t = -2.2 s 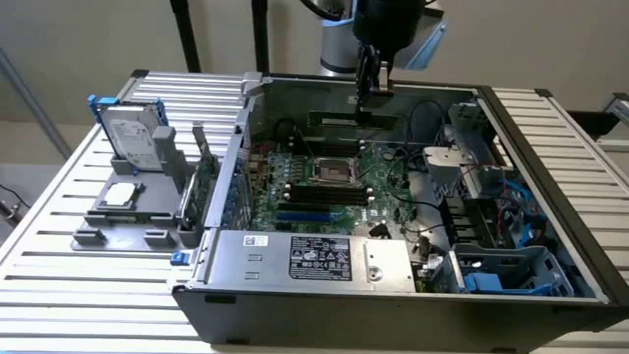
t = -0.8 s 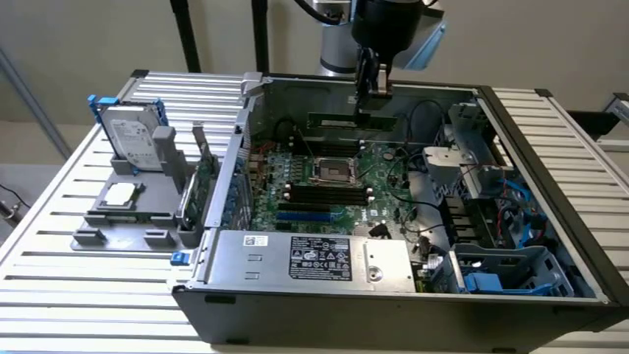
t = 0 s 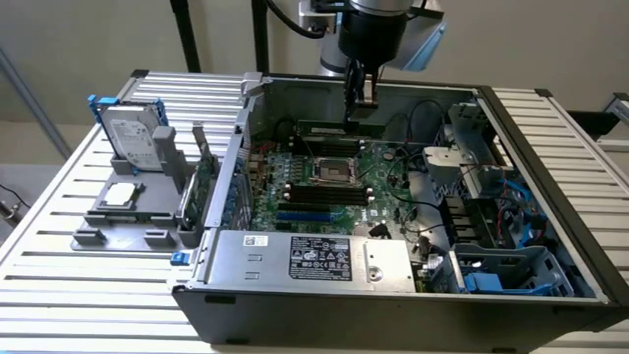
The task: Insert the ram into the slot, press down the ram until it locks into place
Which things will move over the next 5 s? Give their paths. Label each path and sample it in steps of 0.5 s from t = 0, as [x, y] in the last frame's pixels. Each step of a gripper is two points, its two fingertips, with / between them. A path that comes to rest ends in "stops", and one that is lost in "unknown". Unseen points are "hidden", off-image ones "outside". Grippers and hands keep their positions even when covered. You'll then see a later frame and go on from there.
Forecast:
green RAM stick: [341, 131] [339, 137] [337, 143] [335, 149] [333, 155] [331, 160] [330, 164] [329, 168] [328, 172] [328, 176] [328, 178]
gripper: [348, 126]/[348, 128] [347, 133]/[347, 134] [344, 139]/[344, 141] [342, 145]/[342, 147] [339, 151]/[340, 152] [336, 155]/[336, 157] [335, 159]/[335, 161] [334, 164]/[334, 165] [334, 168]/[334, 169] [335, 172]/[336, 173] [335, 176]/[335, 177]

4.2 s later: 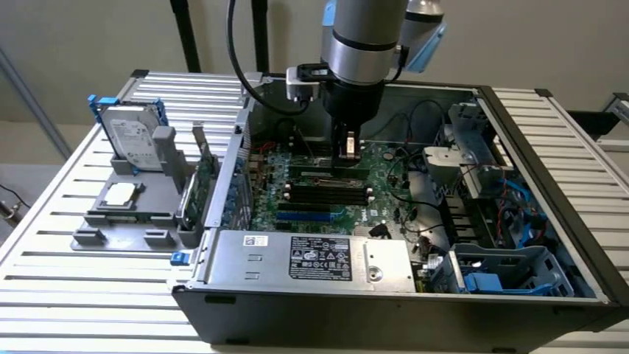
green RAM stick: [327, 174] [328, 177] [328, 180] [329, 182] [329, 184] stops
gripper: [335, 169]/[335, 171] [335, 173]/[335, 175] [335, 177]/[335, 178] [335, 179]/[335, 180] [335, 180]/[335, 182] stops

